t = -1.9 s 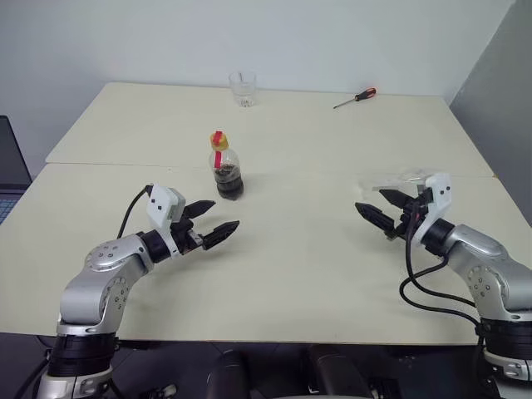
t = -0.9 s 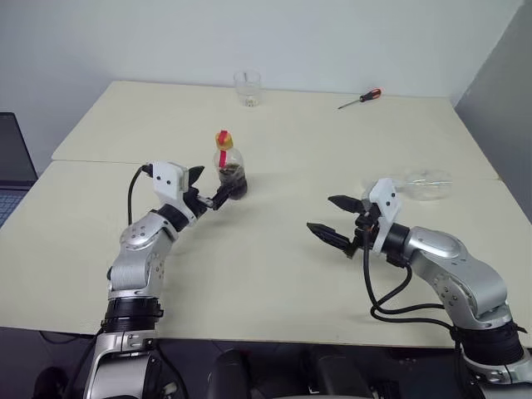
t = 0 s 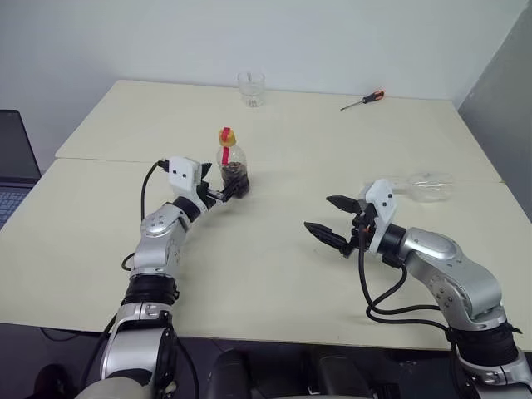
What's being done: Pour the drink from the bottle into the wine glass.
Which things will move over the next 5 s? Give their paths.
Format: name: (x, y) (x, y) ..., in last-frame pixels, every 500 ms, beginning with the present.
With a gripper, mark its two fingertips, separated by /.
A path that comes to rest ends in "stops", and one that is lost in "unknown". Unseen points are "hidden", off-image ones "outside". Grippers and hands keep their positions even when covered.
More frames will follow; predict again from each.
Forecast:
plastic bottle of dark drink: (233, 166) (234, 166) (238, 166) (238, 166) (254, 174) (293, 196) (308, 205) (311, 207) stops
yellow bottle cap: (227, 136) (228, 136) (232, 136) (233, 136) (250, 145) (296, 167) (314, 177) (319, 179) (321, 177) (323, 175) (321, 180)
left gripper: (212, 164)/(243, 177) (220, 156)/(249, 169) (234, 152)/(263, 162) (235, 154)/(260, 163) (253, 164)/(273, 174) (300, 192)/(313, 204) (318, 201)/(328, 214) (321, 203)/(332, 216) (324, 202)/(335, 215) (327, 200)/(338, 213) (324, 203)/(334, 216)
right gripper: (304, 222)/(326, 198) (304, 221)/(327, 197) (306, 224)/(328, 200) (307, 221)/(331, 198) (309, 187)/(338, 166) (301, 183)/(333, 162) (304, 183)/(336, 168) (306, 178)/(336, 170) (312, 178)/(333, 172) (314, 176)/(331, 170) (314, 183)/(325, 172)

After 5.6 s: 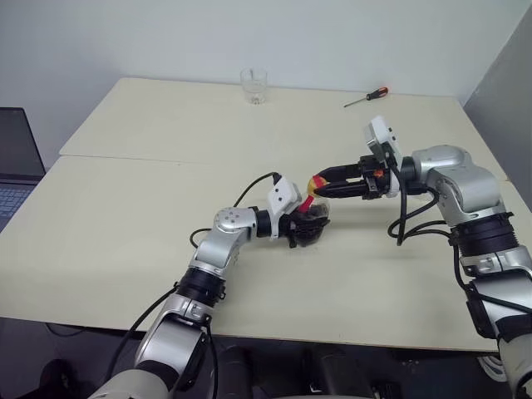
plastic bottle of dark drink: (313, 212) (322, 208) (325, 205) (329, 200) (331, 198) (328, 195) (328, 195) (329, 191) (323, 185) (321, 187) (317, 185)
yellow bottle cap: (318, 185) (329, 177) (332, 178) (335, 172) (336, 171) (333, 168) (333, 167) (334, 161) (327, 154) (324, 158) (319, 156)
left gripper: (321, 207)/(330, 220) (332, 203)/(342, 215) (335, 201)/(345, 214) (338, 194)/(348, 206) (339, 193)/(350, 205) (337, 191)/(347, 203) (337, 191)/(347, 203) (337, 185)/(347, 197) (332, 176)/(343, 188) (328, 180)/(340, 193) (325, 178)/(336, 190)
right gripper: (313, 192)/(318, 175) (313, 195)/(316, 164) (361, 157)/(382, 129) (342, 159)/(382, 150) (333, 166)/(375, 165) (319, 166)/(359, 164) (320, 166)/(354, 164) (325, 164)/(344, 160) (319, 159)/(337, 149) (319, 165)/(329, 149) (315, 163)/(322, 145)

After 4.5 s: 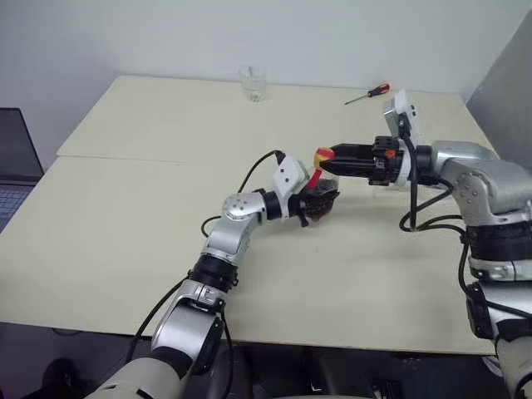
plastic bottle of dark drink: (321, 187) (317, 185) (335, 193) (340, 196) (334, 193) (332, 191) (334, 191) (337, 191) (337, 191) (333, 189) (329, 187)
yellow bottle cap: (324, 158) (319, 156) (343, 167) (351, 169) (342, 165) (340, 163) (344, 162) (347, 162) (348, 161) (344, 160) (340, 158)
left gripper: (328, 180)/(340, 193) (325, 178)/(336, 190) (340, 186)/(351, 199) (346, 191)/(357, 204) (339, 189)/(350, 201) (337, 188)/(348, 200) (339, 187)/(350, 199) (342, 186)/(352, 199) (342, 186)/(353, 198) (338, 185)/(349, 197) (335, 184)/(346, 196)
right gripper: (319, 165)/(329, 149) (315, 163)/(322, 145) (311, 189)/(308, 159) (321, 184)/(331, 156) (316, 170)/(346, 150) (319, 158)/(356, 144) (325, 158)/(362, 146) (332, 159)/(368, 148) (333, 159)/(370, 149) (324, 155)/(361, 144) (315, 151)/(352, 140)

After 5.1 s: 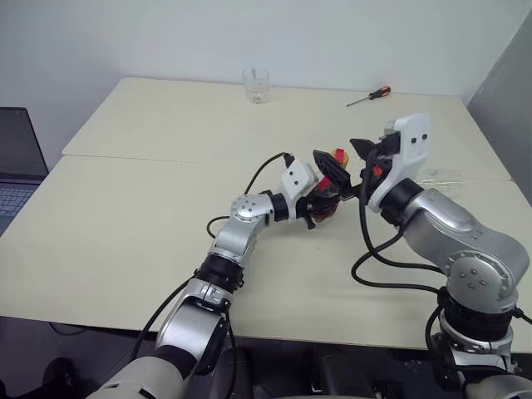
plastic bottle of dark drink: (328, 187) (331, 188) (334, 190) (337, 191) (323, 188) (309, 186) (275, 175) (213, 150) (161, 165) (149, 179) (150, 180)
yellow bottle cap: (339, 158) (348, 186) (358, 221) (394, 295) hidden hidden hidden hidden hidden hidden hidden
left gripper: (334, 184)/(345, 195) (336, 184)/(347, 196) (339, 185)/(350, 197) (342, 185)/(352, 198) (325, 182)/(337, 195) (308, 178)/(322, 192) (269, 171)/(287, 179) (203, 148)/(226, 150) (150, 162)/(175, 159) (134, 172)/(168, 167) (136, 190)/(171, 187)
right gripper: (313, 150)/(350, 139) (317, 150)/(354, 139) (323, 150)/(359, 138) (327, 151)/(363, 139) (348, 135)/(379, 126) (368, 119)/(394, 112) (349, 146)/(376, 133) (313, 223)/(332, 197) (294, 259)/(310, 226) (296, 260)/(309, 227) (302, 254)/(316, 224)

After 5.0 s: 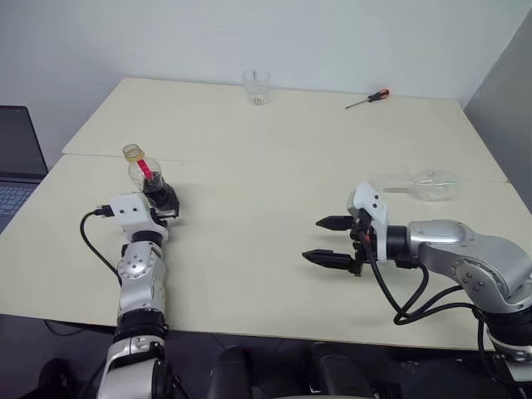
clear wine glass: (420, 185) (420, 185) (416, 186) (416, 186) (415, 186) (390, 149) (318, 119) (284, 159) (283, 173) (279, 178) (278, 177)
left gripper: (136, 190)/(171, 187) (157, 219)/(194, 216) (259, 209)/(283, 233) (268, 200)/(289, 229) (264, 196)/(286, 223) (254, 198)/(275, 225) (235, 206)/(259, 231) (228, 209)/(254, 231) (227, 206)/(254, 226) (222, 203)/(250, 223) (208, 205)/(236, 223)
right gripper: (302, 254)/(316, 224) (341, 196)/(359, 190) (378, 185)/(385, 204) (387, 179)/(392, 203) (387, 173)/(391, 194) (362, 154)/(366, 165) (300, 144)/(308, 148) (278, 177)/(289, 176) (273, 192)/(291, 185) (273, 205)/(299, 188) (319, 221)/(337, 195)

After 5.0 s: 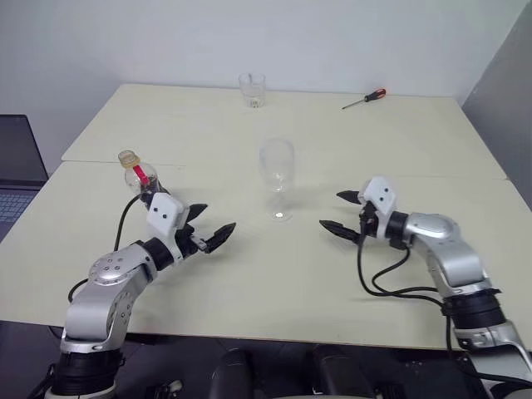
plastic bottle of dark drink: (145, 184) (150, 181) (149, 181) (150, 180) (151, 180) (148, 181) (150, 181) (176, 160) (220, 122) (250, 120) (251, 124)
left gripper: (208, 205)/(236, 223) (131, 214)/(171, 223) (135, 201)/(173, 209) (130, 190)/(170, 199) (137, 176)/(175, 181) (138, 179)/(175, 183) (143, 176)/(179, 181) (167, 154)/(191, 157) (212, 115)/(234, 123) (244, 114)/(258, 131) (249, 114)/(261, 131)
right gripper: (319, 221)/(337, 195) (343, 167)/(357, 132) (295, 164)/(307, 124) (291, 171)/(302, 130) (292, 170)/(304, 127) (293, 169)/(307, 126) (298, 169)/(312, 127) (313, 170)/(332, 131) (342, 175)/(371, 148) (336, 207)/(367, 193) (316, 214)/(344, 192)

